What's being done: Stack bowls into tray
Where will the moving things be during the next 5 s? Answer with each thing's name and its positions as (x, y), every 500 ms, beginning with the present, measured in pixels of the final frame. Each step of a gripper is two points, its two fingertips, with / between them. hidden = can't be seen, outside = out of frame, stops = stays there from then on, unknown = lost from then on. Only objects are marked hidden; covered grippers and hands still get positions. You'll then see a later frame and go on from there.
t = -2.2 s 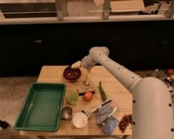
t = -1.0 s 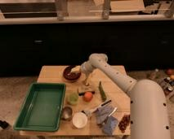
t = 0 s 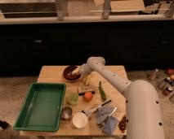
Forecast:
nested dark red bowls: (72, 74) (71, 72) (71, 71) (70, 70) (69, 69) (68, 68) (67, 67) (66, 68) (64, 70) (63, 71) (61, 72)
robot's right gripper: (81, 80)/(72, 75) (79, 78)/(77, 78) (78, 77)/(77, 77) (76, 75)/(75, 75) (77, 73)/(76, 73) (77, 72)/(76, 72) (77, 71)/(76, 71) (74, 71)/(73, 71) (73, 73)/(72, 72) (72, 74)/(72, 74) (70, 76)/(69, 75)

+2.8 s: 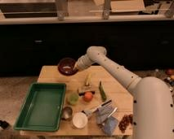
nested dark red bowls: (68, 67) (66, 68) (65, 69) (63, 70) (62, 72) (60, 73) (59, 74) (58, 75) (56, 76) (55, 77) (53, 79)
robot's right gripper: (75, 72)/(74, 71) (75, 72)/(74, 71) (75, 72)/(74, 72) (72, 74)/(71, 73) (71, 75)/(70, 75) (70, 76)/(69, 76) (68, 78)/(67, 78) (67, 79)/(66, 79) (66, 80)/(65, 80) (64, 81)/(63, 81) (62, 82)/(61, 82)

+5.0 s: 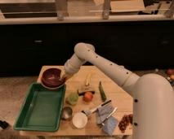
nested dark red bowls: (53, 79) (52, 80) (52, 81) (51, 82) (51, 83) (50, 84) (50, 85) (49, 86) (49, 86) (48, 87) (48, 88)
robot's right gripper: (62, 82)/(61, 82) (60, 83)/(59, 83) (59, 85)/(58, 85) (58, 86)/(57, 86) (57, 89)/(56, 89) (56, 90)/(55, 90) (56, 92)/(54, 91) (57, 92)/(54, 92) (57, 93)/(54, 92) stops

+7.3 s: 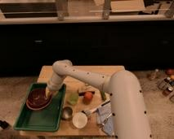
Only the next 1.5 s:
nested dark red bowls: (39, 99) (38, 101) (39, 101) (42, 104)
robot's right gripper: (48, 100)/(47, 100) (48, 102)/(45, 102) (54, 99)/(41, 103) (55, 98)/(39, 103)

